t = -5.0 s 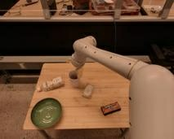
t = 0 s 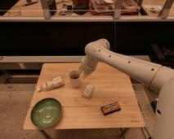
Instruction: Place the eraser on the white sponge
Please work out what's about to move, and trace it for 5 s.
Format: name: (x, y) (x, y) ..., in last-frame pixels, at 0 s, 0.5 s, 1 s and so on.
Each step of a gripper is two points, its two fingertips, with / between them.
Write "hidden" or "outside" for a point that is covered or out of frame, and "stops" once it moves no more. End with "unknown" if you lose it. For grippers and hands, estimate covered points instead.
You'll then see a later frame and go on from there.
robot's right gripper: (85, 79)/(79, 71) (86, 81)/(80, 73) (89, 83)/(83, 74) (90, 82)/(84, 73) (92, 83)/(86, 74) (92, 82)/(87, 74) (94, 83)/(88, 74) (92, 83)/(86, 74) (92, 83)/(86, 74) (98, 87)/(88, 73) (108, 97)/(96, 82)

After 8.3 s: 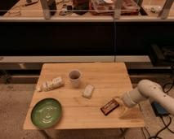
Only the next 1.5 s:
robot's right gripper: (120, 114)/(112, 97) (119, 111)/(110, 94) (115, 109)/(106, 93) (114, 109)/(104, 94)

